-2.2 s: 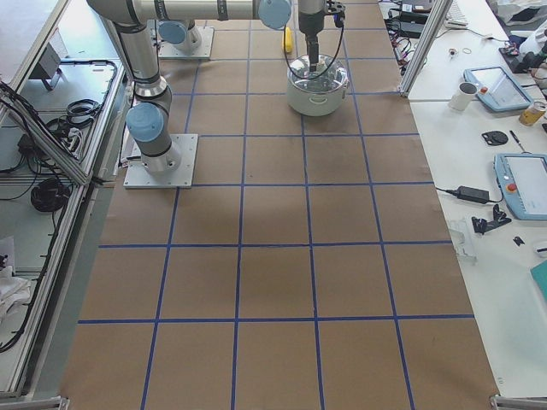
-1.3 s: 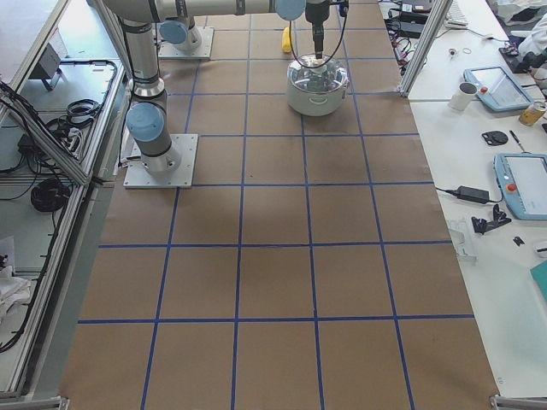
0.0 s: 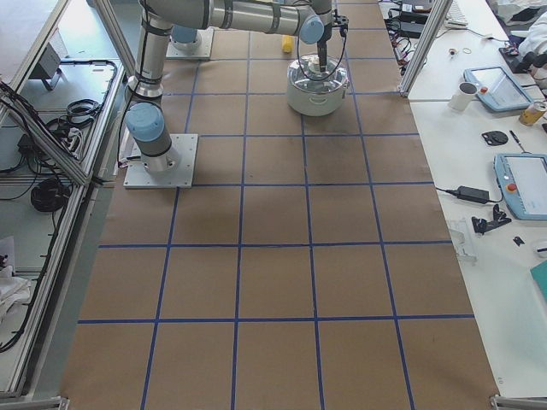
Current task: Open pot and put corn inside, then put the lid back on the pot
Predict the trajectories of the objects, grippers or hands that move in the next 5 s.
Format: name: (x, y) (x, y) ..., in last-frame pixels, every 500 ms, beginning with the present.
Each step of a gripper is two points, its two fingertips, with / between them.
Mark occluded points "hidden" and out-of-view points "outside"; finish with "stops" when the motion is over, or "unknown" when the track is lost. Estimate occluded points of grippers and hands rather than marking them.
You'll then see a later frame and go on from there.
glass pot lid: (318, 73) (318, 73) (318, 72) (307, 69) (296, 65) (289, 62) stops
yellow corn cob: (287, 40) (287, 40) (287, 40) (287, 40) (287, 40) (291, 37) (304, 27) (315, 20) (318, 39) (320, 57) (322, 72)
robot's left gripper: (279, 9)/(297, 12) (283, 28)/(300, 30) (280, 40)/(297, 43) (278, 41)/(294, 45) (280, 42)/(290, 44) (289, 33)/(295, 34) (303, 15)/(309, 16) (310, 22)/(317, 22) (316, 45)/(323, 45) (320, 60)/(327, 59) (318, 69)/(325, 69)
robot's right gripper: (322, 61)/(323, 74) (321, 62)/(322, 74) (322, 65)/(323, 72) (323, 55)/(323, 62) (305, 51)/(305, 58) (295, 51)/(295, 59) stops

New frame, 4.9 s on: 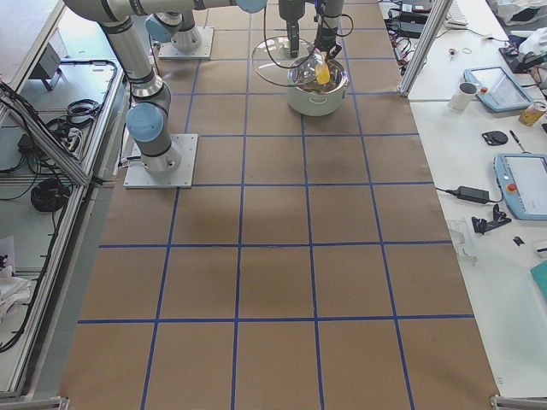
glass pot lid: (288, 61) (288, 61) (288, 61) (288, 61) (292, 60) (296, 59) (300, 58) (307, 61) (314, 64) (320, 67) (319, 69)
yellow corn cob: (322, 71) (321, 74) (319, 79) (316, 83) stops
robot's left gripper: (318, 68)/(325, 68) (317, 71)/(324, 71) (317, 74)/(324, 74) (314, 75)/(326, 75) (310, 63)/(332, 63) (309, 46)/(331, 48) (303, 21)/(321, 26) outside/(310, 1) outside outside outside
robot's right gripper: (293, 50)/(295, 59) (293, 50)/(295, 59) (293, 50)/(295, 59) (293, 51)/(295, 59) (293, 50)/(295, 59) (294, 51)/(296, 59) (304, 49)/(305, 58) (320, 49)/(320, 56) (325, 54)/(325, 61) (325, 59)/(325, 66) (324, 62)/(324, 69)

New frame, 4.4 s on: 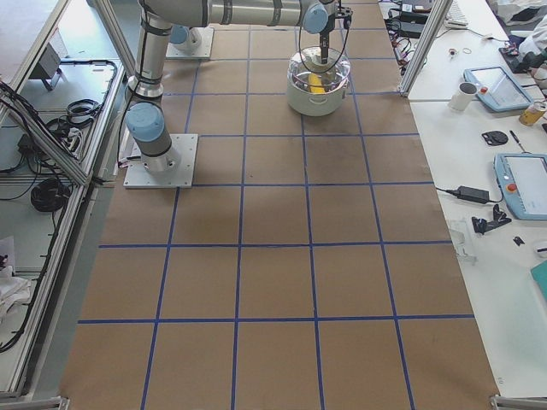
robot's right gripper: (325, 58)/(325, 65) (325, 61)/(325, 68) (324, 63)/(324, 70) (323, 64)/(323, 71) (322, 65)/(322, 72) (322, 66)/(322, 73) (322, 67)/(322, 74) (322, 64)/(322, 74) (318, 52)/(319, 65) (296, 48)/(296, 62) (289, 47)/(291, 62)

